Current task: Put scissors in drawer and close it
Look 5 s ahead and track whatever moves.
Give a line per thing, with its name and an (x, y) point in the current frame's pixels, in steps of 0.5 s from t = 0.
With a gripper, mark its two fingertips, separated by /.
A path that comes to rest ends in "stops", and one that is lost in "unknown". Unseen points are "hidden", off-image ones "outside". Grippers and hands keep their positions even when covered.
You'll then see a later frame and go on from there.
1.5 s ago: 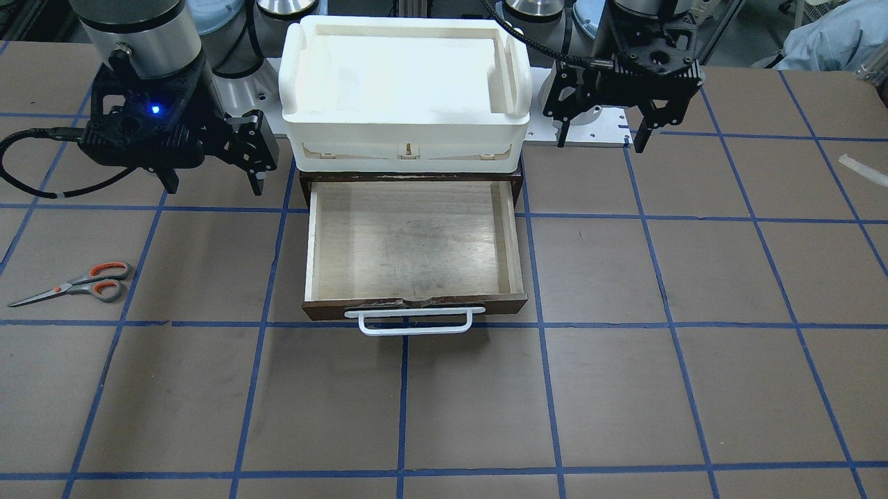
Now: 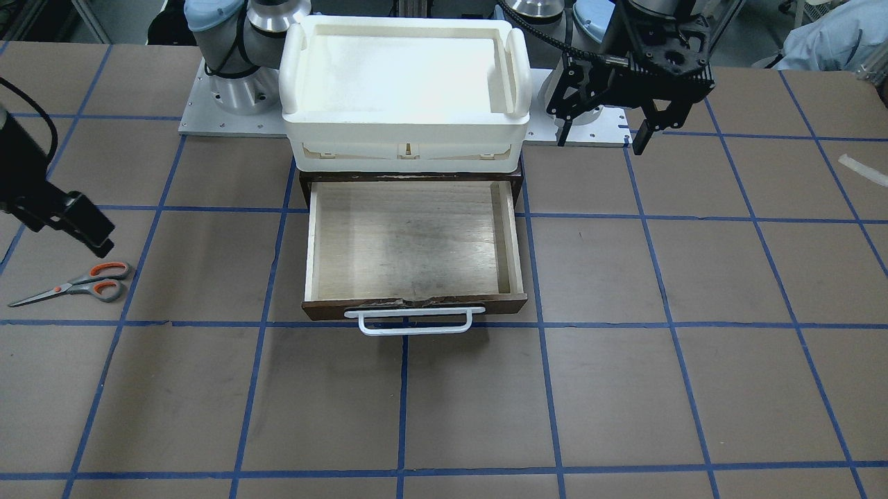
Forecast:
robot's right gripper: (111, 249)/(50, 226) (69, 267)/(48, 223) (46, 281)/(40, 232) (56, 301)/(60, 253) (54, 302)/(59, 256) (66, 307)/(73, 263) (73, 305)/(79, 264) (74, 302)/(79, 273) (77, 302)/(81, 277) (77, 299)/(80, 282) (59, 296)/(62, 281)

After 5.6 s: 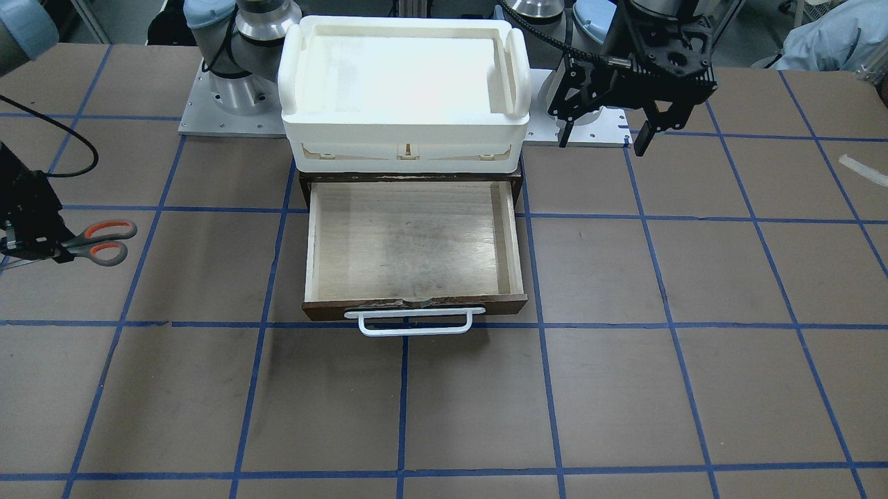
orange and grey scissors: (78, 247) (156, 232) (235, 217) (303, 218) (363, 236) (420, 252) (420, 247) (420, 242) stops
robot's right gripper: (68, 260)/(72, 244) (128, 218)/(127, 202) (229, 212)/(224, 196) (328, 233)/(323, 217) (395, 256)/(390, 240) (418, 261)/(414, 245) (422, 255)/(420, 239) (418, 251)/(415, 235) (418, 248)/(416, 232) (420, 243)/(417, 228) (423, 257)/(414, 218)

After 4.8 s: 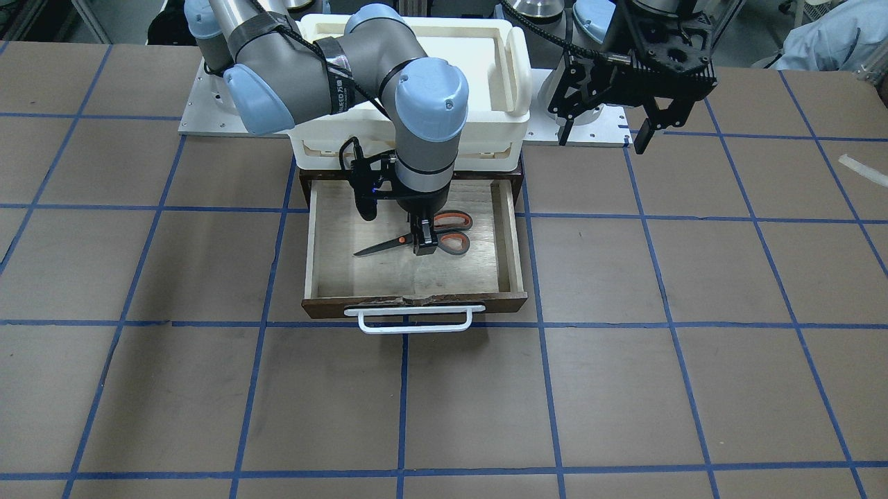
robot's left gripper: (636, 147)/(565, 140) (636, 147)/(565, 140) (633, 162)/(562, 156) (616, 219)/(546, 214) (561, 291)/(494, 288) (504, 334)/(441, 334) (476, 358)/(417, 360) (458, 333)/(404, 333) (455, 329)/(403, 328) (452, 340)/(398, 340) (445, 335)/(391, 338)
robot's right gripper: (420, 249)/(414, 222) (421, 267)/(404, 220) (335, 237)/(302, 194) (258, 183)/(198, 157) (247, 168)/(169, 160) (251, 172)/(175, 164) (256, 172)/(182, 166) stops

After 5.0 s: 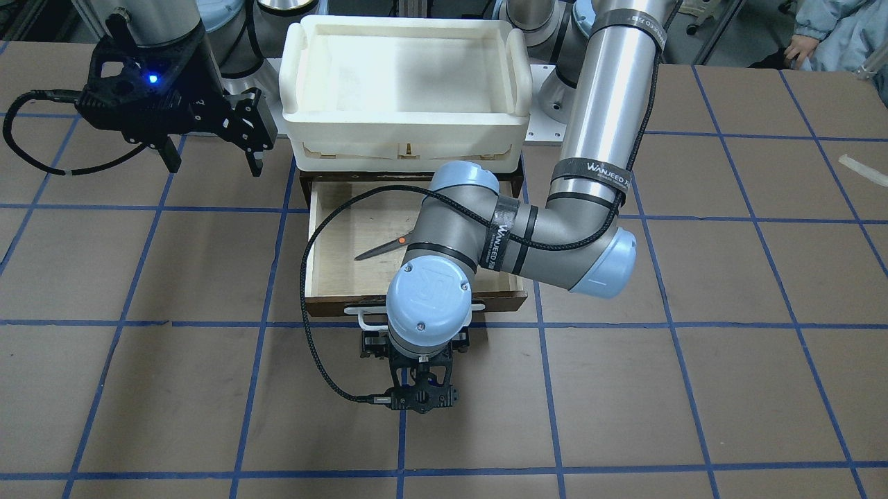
orange and grey scissors: (420, 240) (420, 233) (420, 227) (420, 222) hidden hidden hidden hidden hidden hidden hidden
wooden drawer with white handle: (413, 248) (413, 242) (413, 235) (413, 227) (413, 213) (412, 199) (411, 191) stops
robot's left gripper: (445, 335)/(391, 338) (446, 332)/(393, 337) (451, 316)/(399, 321) (453, 293)/(400, 298) (453, 264)/(400, 269) (459, 235)/(408, 240) (463, 215)/(412, 220) (459, 209)/(409, 213) (455, 236)/(403, 238) (471, 245)/(411, 238) (528, 204)/(462, 183)

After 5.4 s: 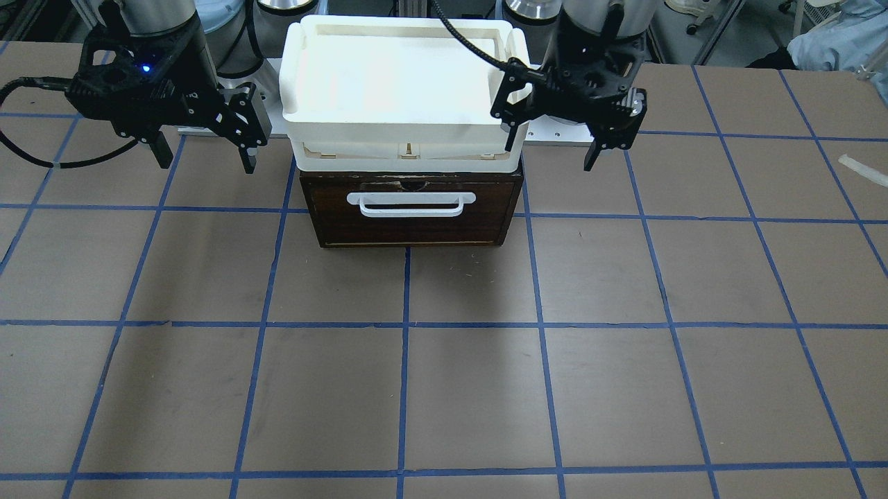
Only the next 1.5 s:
robot's left gripper: (584, 165)/(513, 147) (621, 136)/(553, 129) (641, 139)/(574, 138) (625, 143)/(559, 142)

